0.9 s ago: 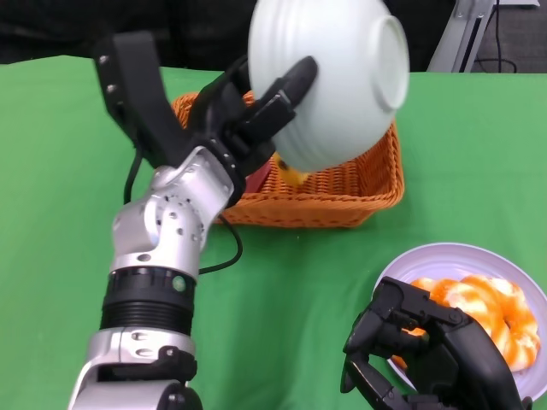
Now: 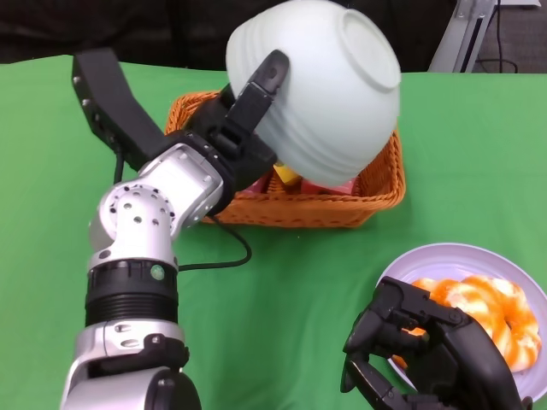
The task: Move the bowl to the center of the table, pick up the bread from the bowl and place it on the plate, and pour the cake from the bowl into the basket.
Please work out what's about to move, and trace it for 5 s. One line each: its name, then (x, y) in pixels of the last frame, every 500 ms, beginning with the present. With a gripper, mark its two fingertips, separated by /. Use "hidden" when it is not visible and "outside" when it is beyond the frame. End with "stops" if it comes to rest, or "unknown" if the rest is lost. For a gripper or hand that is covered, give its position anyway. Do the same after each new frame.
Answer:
pale green bowl: (313, 92) (335, 50) (340, 27) (322, 49) (272, 101) (228, 214) (219, 301) (209, 347) (209, 328) (220, 311) (216, 303)
left gripper: (281, 53)/(272, 73) (317, 32)/(292, 30) (328, 68)/(301, 25) (290, 142)/(285, 79) (226, 210)/(242, 186) (169, 310)/(180, 303) (144, 384)/(151, 380) (132, 408)/(142, 408) (138, 408)/(150, 400) (160, 383)/(166, 383) (169, 376)/(189, 370)
right gripper: (348, 363)/(344, 391) (348, 363)/(344, 391) (347, 359)/(343, 388) (347, 352)/(344, 381) (349, 350)/(346, 379) (352, 348)/(349, 377) stops

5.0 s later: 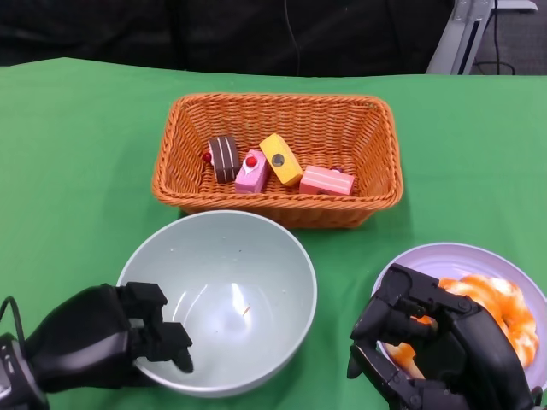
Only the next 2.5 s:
left gripper: (169, 376)/(189, 370) (152, 408)/(220, 308) (172, 386)/(223, 273) (210, 340)/(231, 308) (212, 360)/(223, 363) (214, 376)/(216, 407)
right gripper: (354, 348)/(350, 378) (353, 349)/(350, 379) (353, 353)/(351, 383) (356, 358)/(353, 388) (356, 366)/(352, 399) (356, 373)/(352, 407)

